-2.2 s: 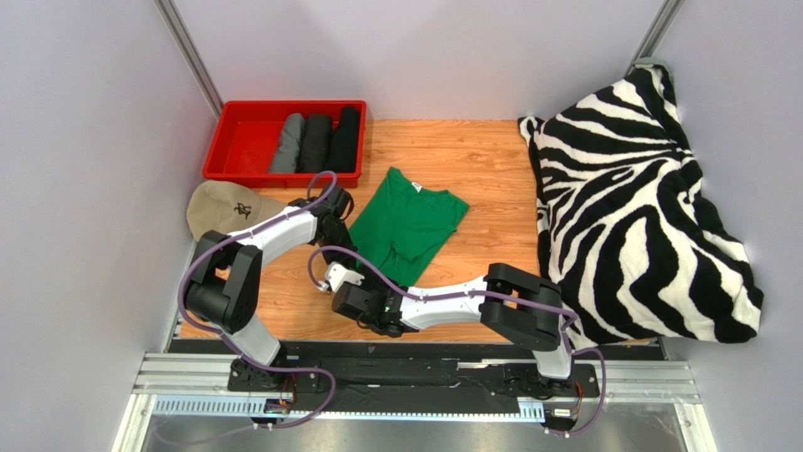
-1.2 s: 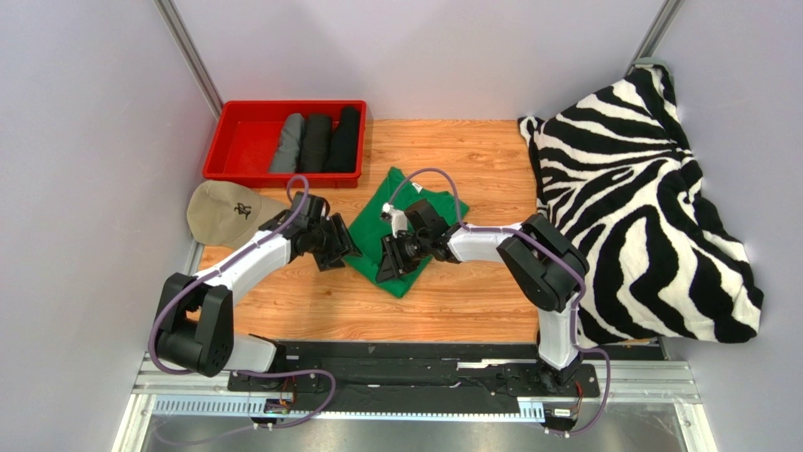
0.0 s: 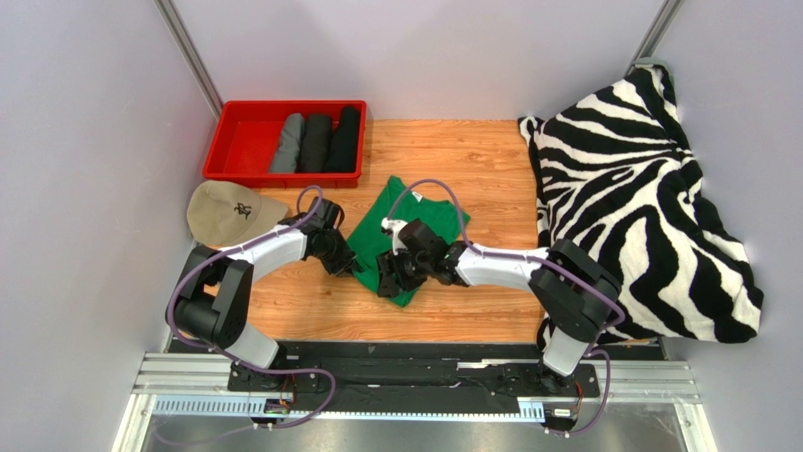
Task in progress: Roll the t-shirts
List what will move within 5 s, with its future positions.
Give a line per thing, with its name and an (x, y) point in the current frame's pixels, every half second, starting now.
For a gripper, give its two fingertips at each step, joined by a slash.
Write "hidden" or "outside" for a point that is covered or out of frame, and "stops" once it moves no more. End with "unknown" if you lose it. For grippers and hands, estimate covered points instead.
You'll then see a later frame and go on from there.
green t-shirt: (403, 240) (398, 245) (398, 245) (399, 246) (401, 247) (403, 245) (404, 245) (404, 246) (401, 250) (397, 255) (397, 255)
robot's right gripper: (378, 295)/(395, 286) (365, 301)/(382, 281) (366, 304)/(380, 283) (369, 302)/(373, 296) (376, 292)/(381, 290) (381, 285)/(384, 285) (382, 284)/(385, 284) (383, 283)/(395, 282) (374, 298)/(393, 281) (369, 312)/(382, 291) (378, 306)/(383, 297)

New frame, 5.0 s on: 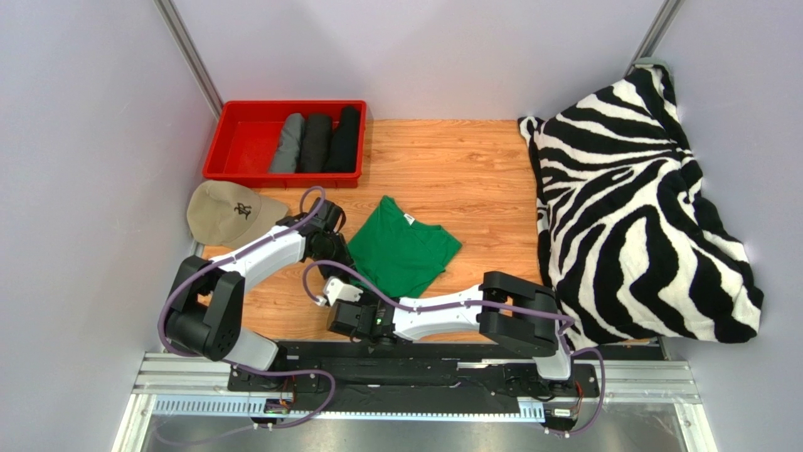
robot's left gripper: (352, 283)/(359, 279) (341, 264)/(356, 254) (344, 277)/(358, 266) (345, 283)/(360, 270) (359, 274)/(363, 272) (354, 282)/(356, 281) (352, 284)/(354, 283) (347, 285)/(360, 278) (342, 265)/(359, 255) (352, 277)/(368, 265) (361, 273)/(371, 265)
robot's right gripper: (378, 306)/(383, 298) (372, 302)/(376, 297) (376, 298)/(380, 296) (376, 297)/(380, 296) (377, 296)/(388, 294) (378, 305)/(398, 287) (369, 321)/(383, 299) (381, 312)/(390, 298) (383, 303)/(393, 294) (382, 296)/(390, 293) (381, 296)/(389, 294)

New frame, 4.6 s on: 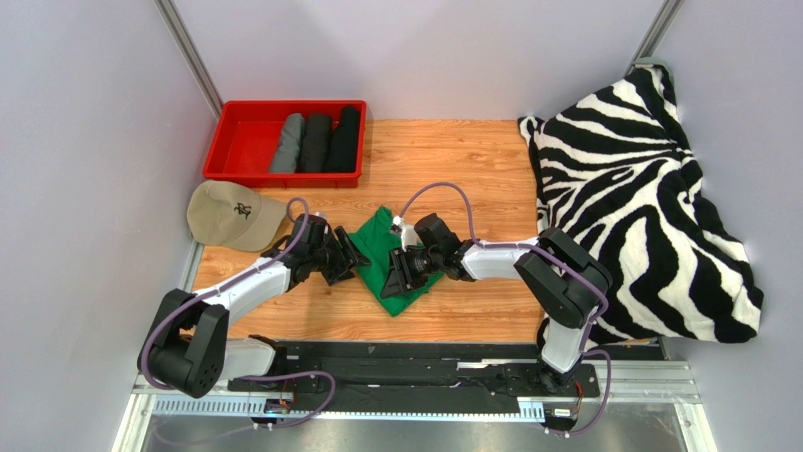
green t-shirt: (395, 260) (395, 260) (392, 266) (390, 269) (390, 269) (391, 267) (391, 264) (390, 265) (381, 272) stops
robot's left gripper: (355, 274)/(369, 262) (366, 269)/(370, 266) (362, 280)/(364, 279) (358, 285)/(360, 284) (355, 277)/(370, 269) (353, 268)/(368, 258) (359, 270)/(372, 260) (365, 268)/(370, 264) (356, 278)/(361, 275) stops
robot's right gripper: (381, 296)/(389, 294) (383, 295)/(394, 292) (375, 309)/(394, 290) (373, 325)/(386, 302) (385, 313)/(395, 300) (383, 302)/(393, 296) (381, 297)/(389, 296) (384, 300)/(399, 294) (364, 308)/(385, 288) (372, 318)/(386, 299) (380, 314)/(390, 302)

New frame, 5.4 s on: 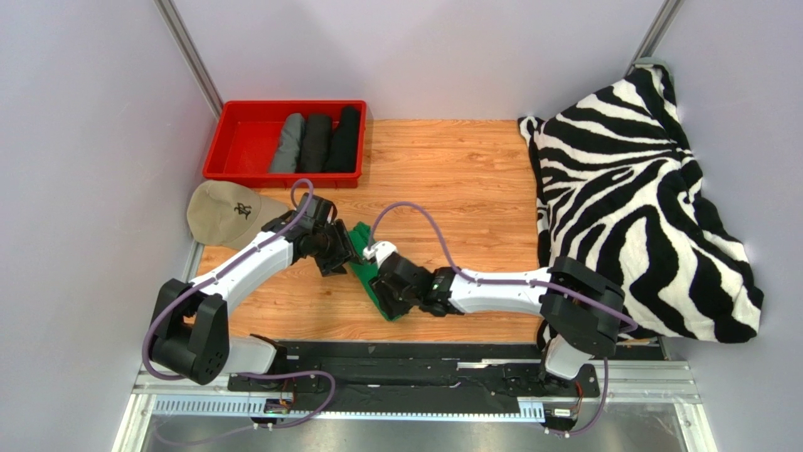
green t-shirt: (381, 272) (384, 269) (385, 269) (384, 268) (384, 267) (386, 267) (388, 262) (390, 257) (393, 255) (398, 254) (401, 253)
robot's left gripper: (347, 271)/(362, 262) (358, 269)/(371, 260) (362, 271)/(375, 262) (361, 272)/(373, 263) (362, 271)/(374, 263) (361, 269)/(377, 260) (367, 260)/(382, 251) (373, 260)/(388, 251) (379, 256)/(393, 248) (385, 253)/(399, 247) (389, 253)/(404, 248)
robot's right gripper: (382, 307)/(393, 299) (383, 301)/(392, 298) (388, 301)/(404, 297) (371, 304)/(392, 285) (386, 316)/(401, 295) (393, 310)/(407, 297) (394, 302)/(407, 296) (393, 297)/(404, 297) (396, 294)/(405, 296) stops

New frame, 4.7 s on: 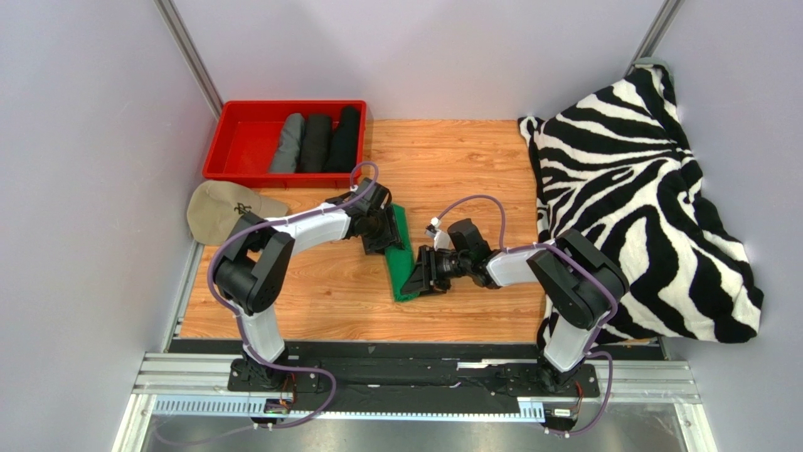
green t-shirt: (400, 254) (401, 252) (397, 244) (371, 196) (338, 150) (306, 121) (270, 116) (250, 113) (247, 122) (251, 132) (255, 141)
robot's left gripper: (388, 253)/(403, 247) (399, 249)/(400, 249) (394, 237)/(394, 237) (373, 188)/(374, 188) (336, 147)/(338, 147) (302, 113)/(304, 113) (263, 113)/(265, 113) (249, 103)/(251, 103) (250, 125)/(252, 125) (254, 133)/(256, 133) (259, 142)/(261, 142)
robot's right gripper: (400, 291)/(409, 294) (401, 291)/(409, 293) (415, 272)/(432, 272) (434, 272)/(454, 272) (438, 277)/(459, 276) (436, 281)/(458, 279) (428, 275)/(449, 274) (421, 272)/(441, 271) (418, 276)/(437, 275) (412, 278)/(430, 278) (409, 279)/(426, 279)

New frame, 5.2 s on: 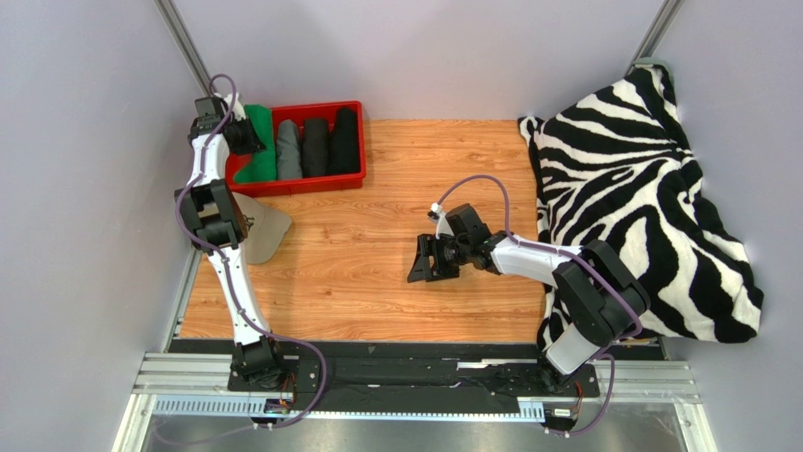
green t-shirt: (257, 146) (261, 162) (261, 162) (262, 157) (257, 145) (255, 125) (261, 137) (265, 152) (265, 150) (265, 125) (281, 132)
beige baseball cap: (240, 227) (241, 250) stops
robot's left gripper: (262, 149)/(264, 148) (268, 165)/(269, 164) (267, 163)/(268, 162) (264, 154)/(264, 153) (258, 139)/(258, 138) (255, 119)/(255, 118) (262, 134)/(262, 133) (264, 149)/(264, 148) (266, 146)/(265, 145) (265, 119)/(265, 118) (285, 123)/(285, 121)

